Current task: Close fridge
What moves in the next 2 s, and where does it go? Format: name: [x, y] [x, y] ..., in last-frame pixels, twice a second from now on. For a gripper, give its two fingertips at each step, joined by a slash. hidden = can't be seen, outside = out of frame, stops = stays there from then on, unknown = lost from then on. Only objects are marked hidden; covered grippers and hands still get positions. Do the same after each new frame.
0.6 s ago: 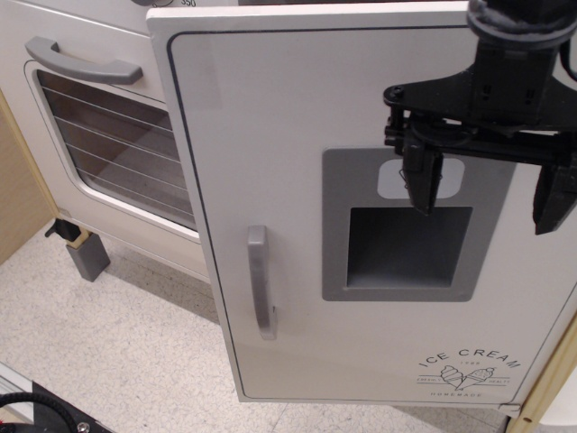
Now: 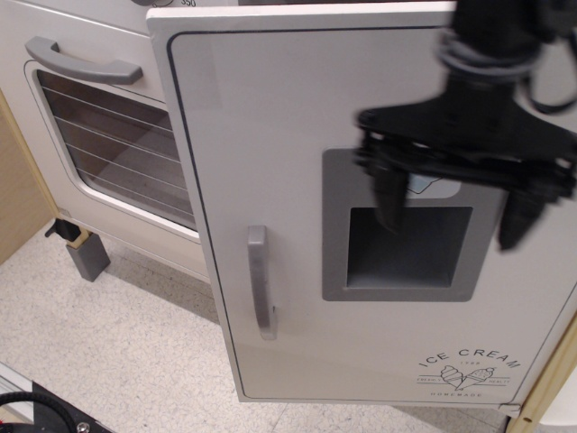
white toy fridge door: [386, 200] [387, 199] [394, 191] [401, 183] [406, 179]
black robot gripper: [394, 234]/[505, 249] [304, 181]/[405, 195] [293, 151]/[386, 162] [281, 120]/[367, 129] [274, 102]/[355, 109]

